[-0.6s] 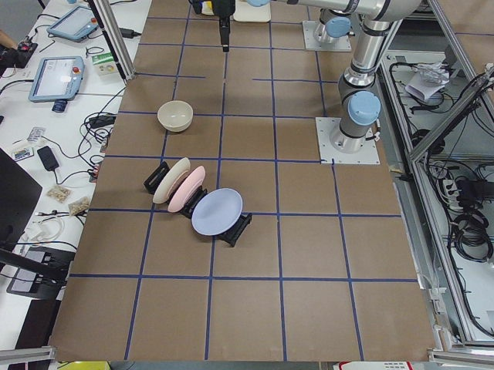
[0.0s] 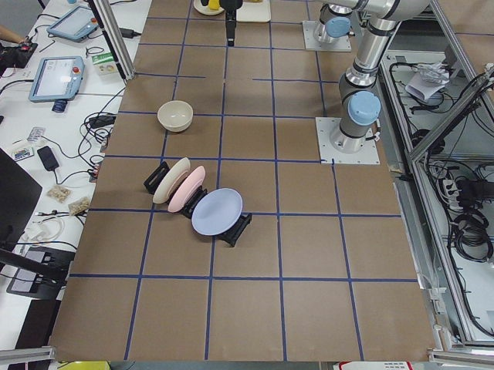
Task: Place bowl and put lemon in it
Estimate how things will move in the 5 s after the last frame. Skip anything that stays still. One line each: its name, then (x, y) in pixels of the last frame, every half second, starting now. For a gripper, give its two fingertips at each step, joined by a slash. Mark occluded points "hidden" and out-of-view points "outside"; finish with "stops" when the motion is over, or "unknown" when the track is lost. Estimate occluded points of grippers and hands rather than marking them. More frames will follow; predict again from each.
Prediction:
cream bowl: (175, 116) (175, 116) (175, 116) (175, 116) (175, 116) (179, 112) (191, 98) (203, 85) (212, 75) stops
right gripper: (231, 46)/(231, 42) (209, 67)/(210, 63) (188, 88)/(188, 83) (176, 119)/(177, 114) (172, 133)/(173, 128) (175, 130)/(176, 125) (189, 111)/(189, 107) (202, 92)/(202, 89) (212, 78)/(212, 76) (212, 82)/(212, 79) (211, 86)/(212, 82)

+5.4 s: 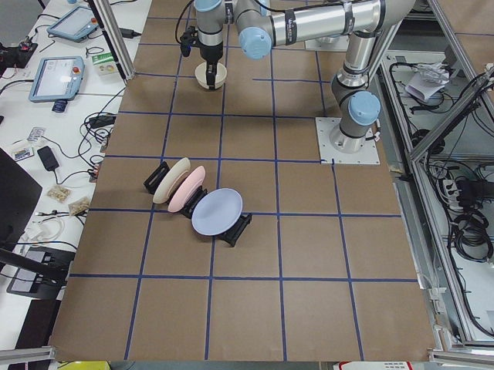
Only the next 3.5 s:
yellow lemon: hidden hidden (212, 55) (211, 62) (209, 72) (210, 76) stops
right gripper: (211, 89)/(211, 84) (218, 79)/(218, 74) (225, 68)/(225, 63) (226, 65)/(226, 60) stops
left gripper: outside outside (208, 57)/(215, 51) (206, 61)/(213, 54) (205, 67)/(211, 58) (205, 60)/(212, 50) (207, 52)/(213, 42) outside

